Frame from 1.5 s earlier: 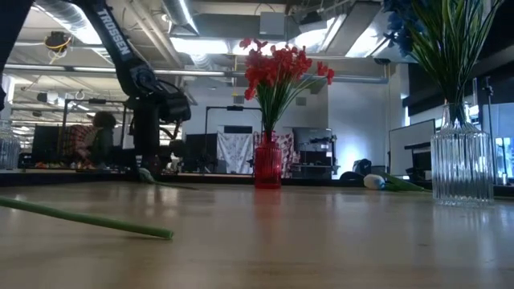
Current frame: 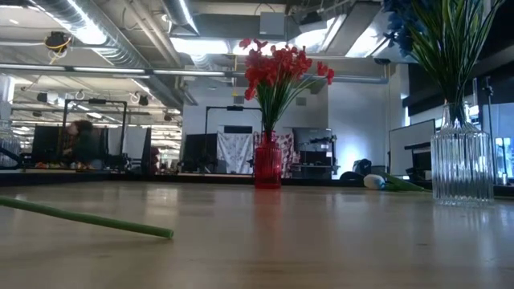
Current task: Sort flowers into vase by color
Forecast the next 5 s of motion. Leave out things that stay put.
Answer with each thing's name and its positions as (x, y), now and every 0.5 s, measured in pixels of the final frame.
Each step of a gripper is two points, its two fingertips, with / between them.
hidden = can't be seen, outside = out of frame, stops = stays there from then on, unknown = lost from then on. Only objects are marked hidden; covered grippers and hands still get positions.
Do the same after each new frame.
robot's right gripper: outside outside outside outside outside outside outside outside outside outside (366, 92)/(379, 94)

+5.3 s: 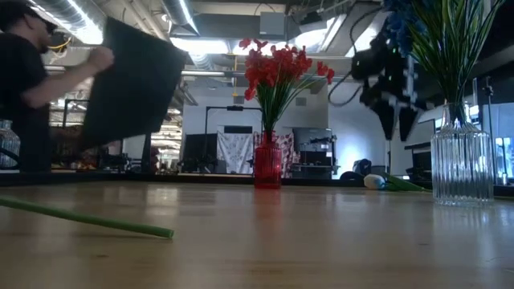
blue and white tulip: (392, 183) (392, 183) (389, 183) (368, 107) hidden hidden hidden hidden hidden hidden hidden
robot's right gripper: (378, 139)/(392, 140) (371, 181)/(386, 181) (378, 196)/(385, 196) (351, 123)/(352, 123) outside outside outside stops

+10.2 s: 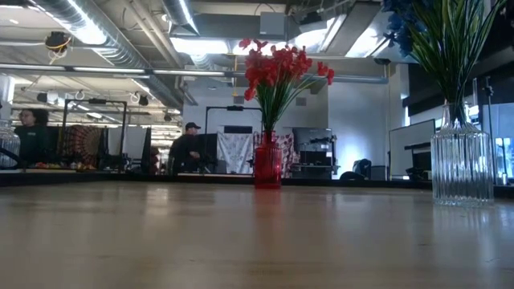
robot's left gripper: outside outside outside outside outside outside outside outside (159, 6)/outside (140, 13)/outside (145, 35)/(138, 23)
robot's right gripper: outside outside outside outside outside outside outside outside outside outside (402, 43)/(402, 43)

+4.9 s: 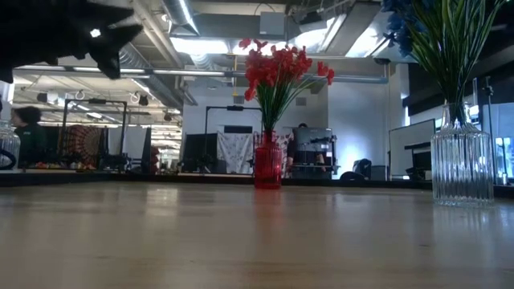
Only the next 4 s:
robot's left gripper: (139, 22)/(130, 10) (146, 43)/(140, 30) (124, 24)/(108, 11) (136, 70)/(125, 60) stops
robot's right gripper: (408, 29)/(408, 29) (402, 91)/(402, 91) (379, 108)/(379, 108) (381, 111)/(381, 111) (380, 115)/(380, 115) stops

